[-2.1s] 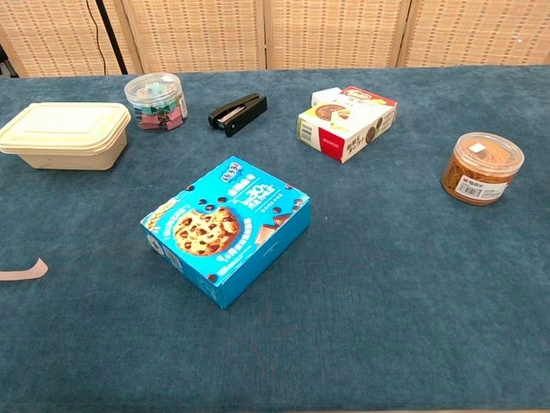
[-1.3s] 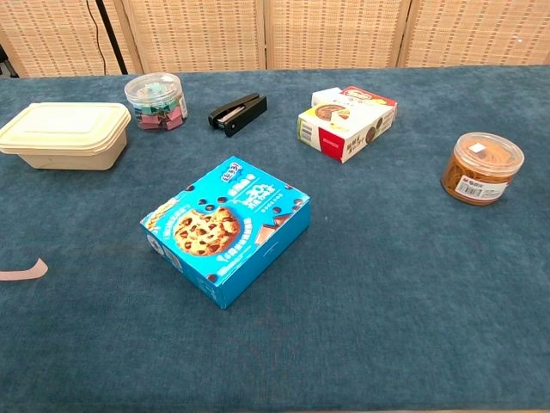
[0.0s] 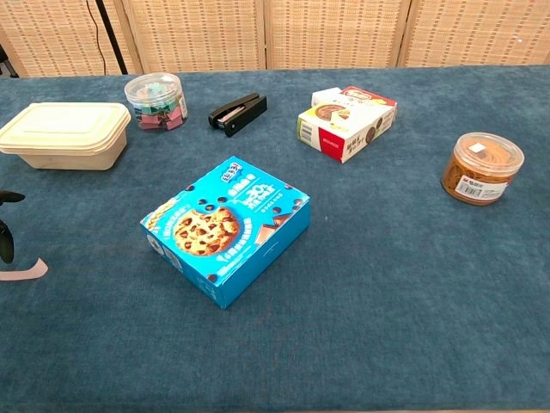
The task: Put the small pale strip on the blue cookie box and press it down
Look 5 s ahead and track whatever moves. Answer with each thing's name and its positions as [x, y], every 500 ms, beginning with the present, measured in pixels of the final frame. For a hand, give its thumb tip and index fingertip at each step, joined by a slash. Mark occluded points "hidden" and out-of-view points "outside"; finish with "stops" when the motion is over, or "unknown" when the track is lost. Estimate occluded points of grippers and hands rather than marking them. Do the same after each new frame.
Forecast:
small pale pink strip: [23, 273] [23, 273] [23, 273] [22, 273] [22, 252] [52, 155] [143, 160] [195, 175] [226, 198] [230, 208] [230, 211]
left robot hand: [0, 277]/[8, 261] [0, 282]/[4, 269] [0, 282]/[4, 271] [0, 276]/[3, 272] [3, 248]/[4, 244] [32, 146]/[38, 142] [127, 146]/[134, 143] [183, 160]/[189, 159] [212, 183]/[225, 174] [201, 181]/[241, 134] [126, 149]/[179, 57]

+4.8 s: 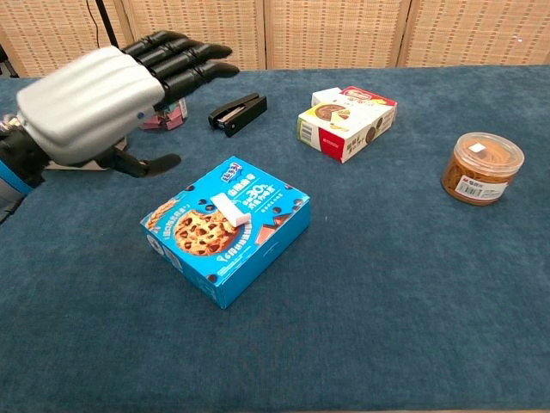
left robot hand: [179, 158]/[238, 71] [22, 131]/[63, 29] outside outside outside outside outside outside outside outside outside
right robot hand: outside outside [548, 142]/[505, 102] [412, 127]/[353, 145] [286, 152]/[250, 171] [270, 187]/[241, 204] [261, 195]/[234, 210] [268, 205]/[244, 219] [274, 215]/[250, 227] [271, 224]/[246, 235] [282, 217]/[257, 228]

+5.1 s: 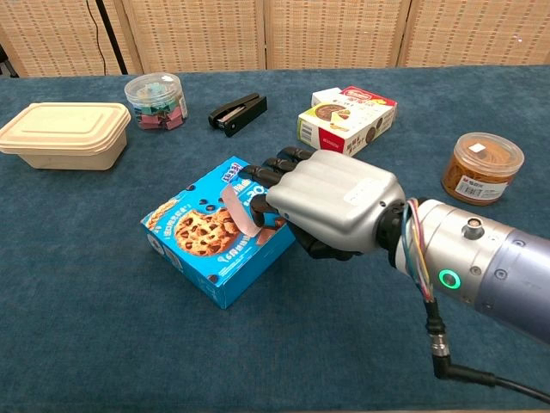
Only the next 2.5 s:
right robot hand: [284, 214]/[260, 225] [281, 231]/[255, 240] [293, 217]/[267, 228] [286, 235]/[259, 242] [321, 209]/[260, 139] [495, 194]/[447, 65]

